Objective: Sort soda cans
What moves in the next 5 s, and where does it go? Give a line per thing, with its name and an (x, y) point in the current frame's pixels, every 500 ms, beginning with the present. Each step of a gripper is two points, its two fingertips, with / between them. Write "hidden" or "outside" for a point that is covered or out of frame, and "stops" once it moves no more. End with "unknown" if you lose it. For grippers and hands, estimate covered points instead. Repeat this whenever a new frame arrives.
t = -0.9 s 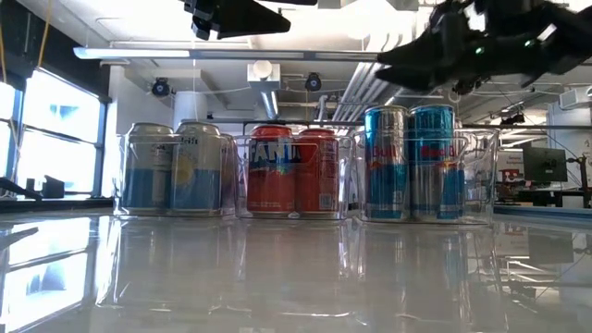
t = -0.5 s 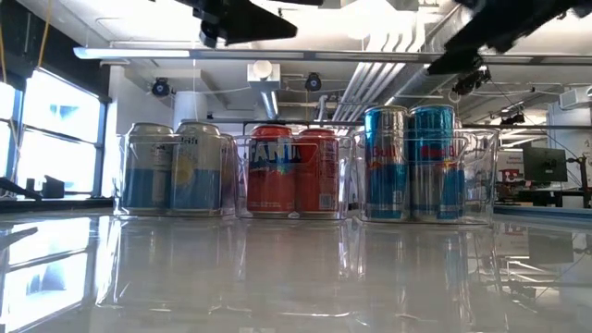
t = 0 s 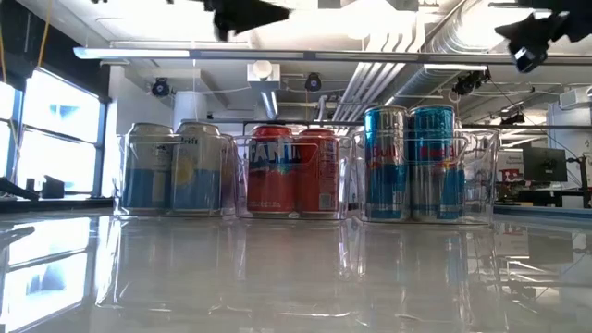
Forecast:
robot's left gripper: (297, 11)/outside (196, 47)/(195, 18) (169, 72)/(164, 45) (160, 77)/(150, 53) (154, 89)/(148, 82) (158, 92)/(158, 90) (157, 87)/(156, 86) (156, 76)/(156, 74) stops
robot's right gripper: (514, 10)/(492, 36) outside/(486, 14) (500, 25)/(477, 44) (504, 48)/(479, 66) (485, 69)/(468, 83) stops

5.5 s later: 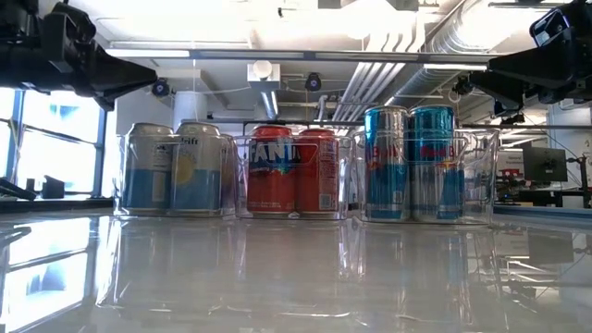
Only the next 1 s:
robot's left gripper: (157, 77)/(156, 74) (150, 67)/(148, 64) (149, 66)/(147, 64)

